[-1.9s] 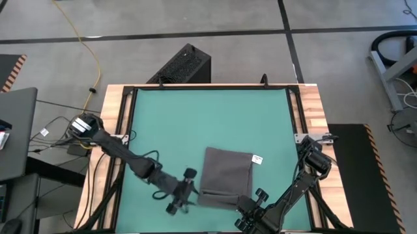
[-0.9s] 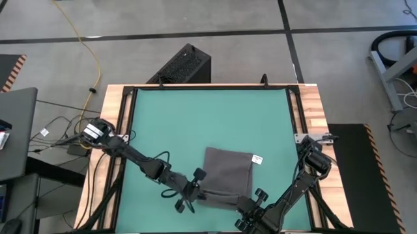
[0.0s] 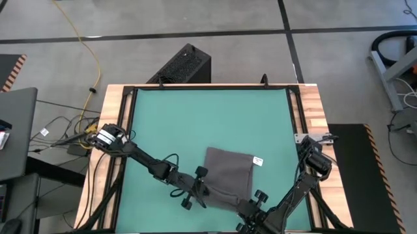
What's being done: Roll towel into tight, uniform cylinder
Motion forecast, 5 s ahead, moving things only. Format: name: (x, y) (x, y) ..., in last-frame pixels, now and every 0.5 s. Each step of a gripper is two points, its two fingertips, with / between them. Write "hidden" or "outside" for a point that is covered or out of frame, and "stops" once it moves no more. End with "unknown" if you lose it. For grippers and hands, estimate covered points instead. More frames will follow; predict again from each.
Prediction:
robot's left gripper: (210, 194)/(210, 194) (209, 194)/(209, 194) (208, 194)/(208, 194) (208, 191)/(208, 191) (208, 190)/(208, 190) (208, 191)/(208, 191) (196, 197)/(196, 197) (194, 194)/(189, 197) (203, 191)/(197, 194) (208, 188)/(202, 193) (204, 192)/(203, 193)
robot's right gripper: (242, 208)/(244, 204) (249, 210)/(251, 203) (246, 217)/(243, 207) (248, 217)/(242, 207) (247, 208)/(242, 200) (242, 206)/(240, 201) (242, 204)/(242, 203) (242, 204)/(242, 203) (242, 204)/(242, 203) (242, 204)/(242, 203) (241, 208)/(241, 207)

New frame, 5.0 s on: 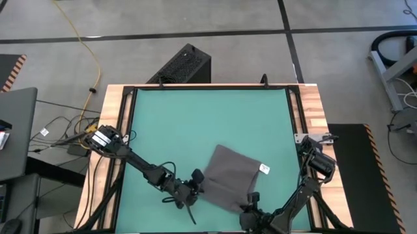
gray towel with white tag: (229, 179) (230, 181) (231, 183) (232, 185) (232, 185) (232, 186) (235, 188) stops
robot's left gripper: (204, 192)/(203, 193) (206, 193)/(206, 194) (205, 193)/(205, 193) (205, 190)/(205, 190) (208, 186)/(208, 186) (209, 186)/(209, 186) (209, 184)/(207, 189) (210, 192)/(205, 198) (216, 194)/(216, 194) (217, 196)/(217, 196) (223, 191)/(223, 191)
robot's right gripper: (241, 208)/(241, 207) (241, 212)/(241, 211) (246, 215)/(247, 214) (248, 216)/(248, 215) (251, 215)/(251, 214) (253, 216)/(254, 215) (255, 217)/(256, 216) stops

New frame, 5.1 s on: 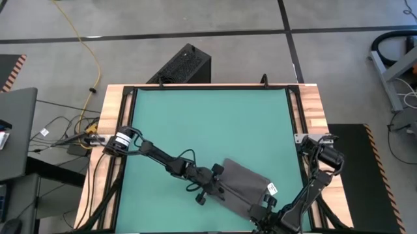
robot's right gripper: (256, 221)/(257, 218) (267, 227)/(270, 220) (261, 207)/(261, 207) (257, 221)/(258, 219) (267, 230)/(268, 228) (249, 218)/(249, 213) (257, 217)/(259, 213) (259, 221)/(260, 216) (254, 229)/(253, 218) (260, 226)/(257, 212) (259, 220)/(256, 208)

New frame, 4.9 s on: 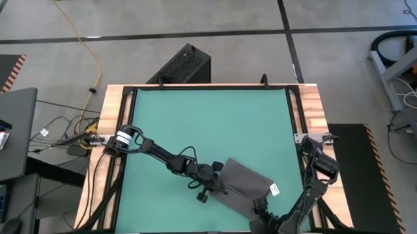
gray towel with white tag: (241, 190) (242, 189) (243, 187) (244, 188) (244, 189) (244, 189) (243, 189) (243, 190) (243, 190) (241, 189) (234, 185)
robot's left gripper: (223, 188)/(223, 188) (223, 189)/(223, 189) (228, 188)/(228, 188) (238, 180)/(238, 180) (243, 163)/(243, 163) (235, 168)/(235, 168) (236, 171)/(236, 171) (230, 186)/(230, 186) (232, 186)/(232, 186) (226, 186)/(226, 186) (215, 180)/(215, 180)
robot's right gripper: (260, 221)/(256, 209) (256, 212)/(256, 209) (259, 216)/(259, 215) (261, 216)/(260, 215) (261, 217)/(261, 216) (262, 216)/(262, 215) (261, 215)/(261, 214) (263, 215)/(263, 214) (264, 215)/(264, 214) (263, 213)/(263, 212) (257, 209)/(257, 208)

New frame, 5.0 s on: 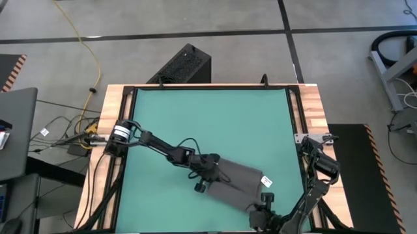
robot's left gripper: (215, 180)/(215, 180) (213, 179)/(213, 179) (214, 180)/(214, 180) (214, 180)/(214, 180) (215, 175)/(215, 175) (214, 183)/(214, 183) (219, 182)/(219, 182) (220, 185)/(220, 185) (213, 192)/(213, 192) (211, 197)/(211, 197) (210, 197)/(210, 197)
robot's right gripper: (257, 209)/(257, 208) (253, 210)/(253, 209) (254, 206)/(254, 205) (253, 206)/(253, 205) (252, 206)/(252, 205) (252, 206)/(252, 205) (252, 206)/(252, 205) (251, 209)/(251, 208) (255, 205)/(256, 205) (252, 195)/(253, 195) (252, 189)/(253, 188)

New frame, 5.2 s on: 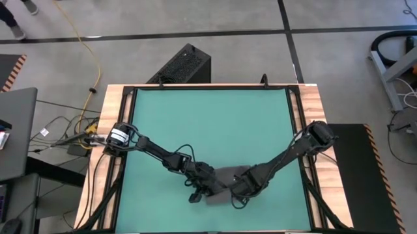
gray towel with white tag: (229, 185) (228, 183) (228, 182) (229, 181) (230, 179) (232, 176) (231, 174) (230, 173) (230, 173) (228, 176) (227, 178)
robot's left gripper: (209, 198)/(209, 198) (209, 197)/(209, 197) (220, 193)/(220, 193) (219, 192)/(219, 192) (219, 187)/(219, 187) (217, 181)/(217, 181) (214, 181)/(214, 181) (214, 179)/(214, 179) (214, 180)/(214, 180) (212, 182)/(212, 182) (209, 188)/(209, 188)
robot's right gripper: (252, 188)/(253, 187) (251, 186)/(252, 185) (249, 186)/(249, 186) (247, 185)/(247, 185) (246, 185)/(246, 184) (254, 186)/(258, 177) (255, 191)/(252, 182) (255, 190)/(249, 183) (253, 186)/(248, 180) (252, 187)/(252, 186) (249, 186)/(249, 185)

